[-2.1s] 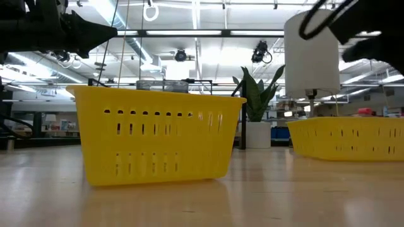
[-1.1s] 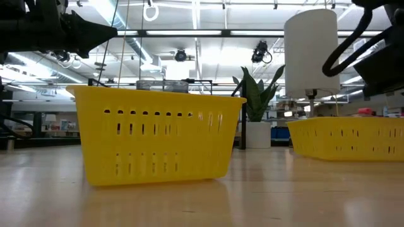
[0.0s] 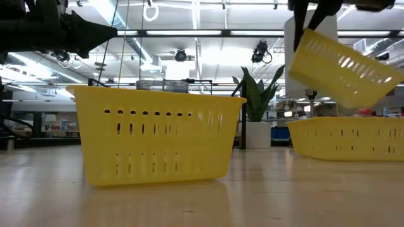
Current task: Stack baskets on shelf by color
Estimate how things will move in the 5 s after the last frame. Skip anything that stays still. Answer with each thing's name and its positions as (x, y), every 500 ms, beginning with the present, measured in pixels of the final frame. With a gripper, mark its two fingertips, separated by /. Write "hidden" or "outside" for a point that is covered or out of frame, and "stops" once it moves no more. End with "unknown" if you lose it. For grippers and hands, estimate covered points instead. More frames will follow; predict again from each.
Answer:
yellow plastic basket: (156, 135) (156, 135) (156, 135) (156, 135) (156, 135) (156, 135) (156, 135) (135, 135) (180, 109) (279, 67) (361, 62)
yellow plastic basket: (345, 71) (347, 86) (356, 134) stops
robot's right gripper: (296, 55)/(296, 55) (301, 70)/(299, 70) (311, 90)/(303, 87) (248, 51)/(241, 49) (172, 43)/(173, 46) (139, 88)/(142, 92) (144, 116)/(146, 117) (163, 131)/(163, 131) (191, 107)/(191, 107) (250, 57)/(250, 57) (318, 43)/(318, 43)

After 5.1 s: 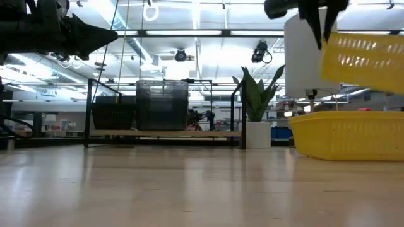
yellow plastic basket: (376, 63) (355, 90) (364, 97) (367, 104) (364, 105) (364, 105) (364, 103) (364, 101) (362, 120) (361, 124) (361, 124)
yellow plastic basket: (357, 139) (357, 139) (366, 139) (367, 139) (364, 140) stops
yellow plastic basket: (356, 134) (356, 134) (365, 134) (367, 133) (364, 134) stops
robot's right gripper: (322, 51)/(322, 51) (300, 68)/(300, 68) (316, 88)/(316, 88) (305, 97)/(292, 96) (308, 94)/(289, 93) (312, 78)/(299, 80) (329, 108)/(324, 107) (331, 106)/(331, 106) (329, 116)/(325, 116) (318, 110)/(304, 111) (324, 90)/(296, 86)

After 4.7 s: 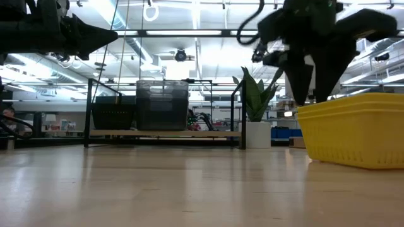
yellow plastic basket: (361, 124) (361, 124) (361, 124) (361, 124) (359, 124) (354, 124) (353, 124) (353, 126) (353, 126) (348, 126) (318, 121)
yellow plastic basket: (362, 139) (362, 139) (362, 139) (362, 139) (360, 139) (355, 138) (354, 138) (354, 139) (354, 139) (349, 139) (318, 132)
yellow plastic basket: (361, 132) (361, 132) (361, 132) (361, 132) (359, 132) (355, 131) (353, 131) (353, 133) (353, 133) (348, 132) (318, 126)
robot's right gripper: (315, 107)/(298, 107) (332, 88)/(301, 81) (339, 96)/(314, 92) (346, 107)/(329, 108) (341, 135)/(328, 135) (319, 135)/(310, 134) (295, 121)/(282, 117) (279, 68)/(272, 73) (321, 67)/(308, 85) (358, 139)/(336, 140) (355, 142)/(353, 142)

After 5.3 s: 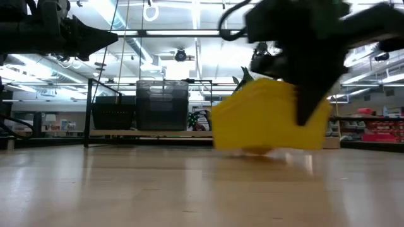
yellow plastic basket: (270, 110) (228, 100) (217, 103) (216, 105) (213, 105) (213, 108) (213, 111) stops
yellow plastic basket: (270, 121) (225, 108) (215, 110) (214, 112) (211, 110) (212, 114) (213, 117) stops
yellow plastic basket: (270, 115) (227, 104) (217, 106) (215, 108) (213, 107) (213, 111) (213, 114) stops
robot's right gripper: (295, 126)/(294, 126) (234, 111)/(233, 111) (216, 110)/(216, 110) (213, 111)/(213, 111) (211, 110)/(211, 109) (214, 111)/(214, 110) (213, 112)/(214, 109) (212, 110)/(213, 107) (210, 104)/(211, 100) (222, 63)/(225, 63) (252, 32)/(252, 41)

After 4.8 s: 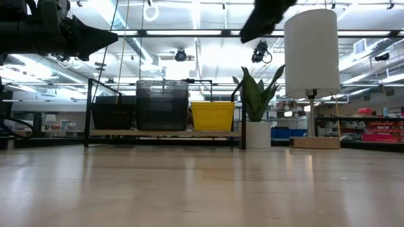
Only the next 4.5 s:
robot's left gripper: (118, 37)/(118, 36) (118, 37)/(118, 36) (118, 36)/(118, 35) (110, 67)/(109, 67) (109, 61)/(108, 61) stops
robot's right gripper: (239, 34)/(240, 41) (271, 42)/(268, 52) (296, 50)/(289, 62) (299, 56)/(292, 69) (292, 60)/(289, 74) (289, 59)/(288, 73) stops

